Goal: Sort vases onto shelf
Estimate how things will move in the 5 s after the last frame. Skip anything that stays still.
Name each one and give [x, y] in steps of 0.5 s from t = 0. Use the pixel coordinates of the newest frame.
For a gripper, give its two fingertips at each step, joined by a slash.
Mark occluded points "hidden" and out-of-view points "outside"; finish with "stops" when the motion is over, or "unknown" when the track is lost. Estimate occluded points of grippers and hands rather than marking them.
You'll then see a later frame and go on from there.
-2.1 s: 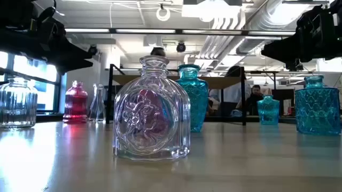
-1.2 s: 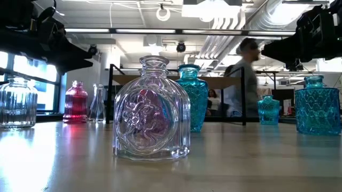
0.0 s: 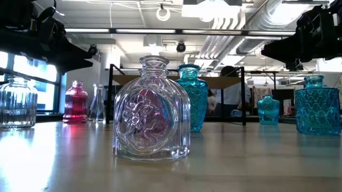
robot's left gripper: [93, 65]/[93, 58] [93, 64]/[93, 57] [93, 65]/[93, 60] [93, 66]/[94, 58] [93, 66]/[94, 59] [92, 66]/[94, 60] [92, 67]/[94, 60] [92, 67]/[94, 60] [92, 65]/[94, 58] [93, 62]/[95, 56] [92, 35]/[93, 25]

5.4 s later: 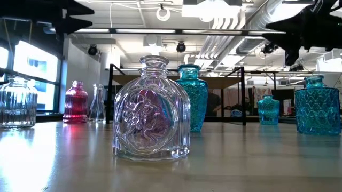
robot's left gripper: [94, 23]/[96, 13] [106, 13]/[109, 4] outside [109, 19]/[115, 13] [106, 41]/[114, 38] [103, 63]/[111, 61] [97, 73]/[104, 71] [94, 74]/[102, 72] [94, 75]/[102, 73] [92, 84]/[100, 83] [94, 85]/[102, 84]
robot's right gripper: [265, 26]/[262, 34] [272, 1]/[269, 8] outside outside outside outside outside outside stops

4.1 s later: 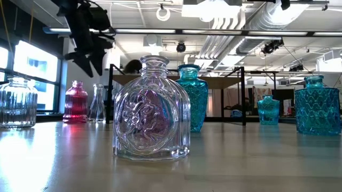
robot's left gripper: [93, 76]/[101, 75] [93, 85]/[101, 84] [95, 85]/[103, 83] [95, 84]/[103, 83] [95, 84]/[103, 83] [94, 81]/[102, 80] [93, 85]/[101, 85] [95, 85]/[104, 84] [97, 89]/[103, 89] [101, 89]/[102, 89] [99, 86]/[100, 86]

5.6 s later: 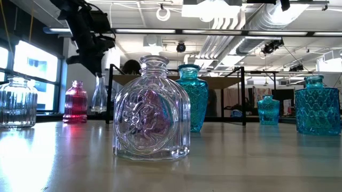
clear conical glass vase: [100, 95] [101, 78] [102, 66] [114, 53] [127, 41] [135, 37] [133, 46] [135, 54] [136, 61] [134, 63] [136, 64]
robot's left gripper: [100, 76]/[101, 76] [99, 60]/[99, 60] [96, 51]/[96, 51] [103, 38]/[104, 38] [116, 24]/[116, 24] [124, 22]/[124, 21] [127, 30]/[127, 30] [131, 41]/[131, 40] [131, 46]/[131, 46] [130, 47]/[131, 47] [131, 52]/[133, 51]

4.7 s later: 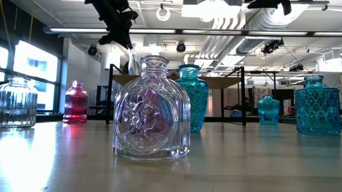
robot's left gripper: [131, 49]/[131, 49] [131, 52]/[132, 51] [131, 52]/[131, 51] [129, 47]/[130, 46] [128, 50]/[129, 49] [129, 51]/[130, 50] [128, 51]/[130, 50] [128, 52]/[130, 51] [130, 51]/[132, 49] [129, 36]/[131, 35] [122, 47]/[124, 46]

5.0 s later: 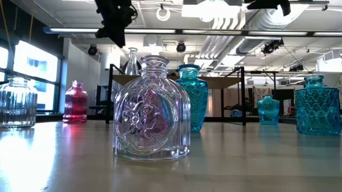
robot's left gripper: [122, 47]/[124, 46] [125, 53]/[127, 52] [129, 52]/[131, 51] [130, 61]/[132, 60] [132, 54]/[135, 53] [128, 34]/[130, 33] [128, 11]/[129, 8] outside stops
robot's right gripper: [244, 3]/[246, 8] [244, 3]/[246, 8] [244, 3]/[246, 8] [244, 3]/[246, 8] [243, 2]/[246, 7] outside outside outside outside [193, 3]/[198, 8] [184, 25]/[189, 31]

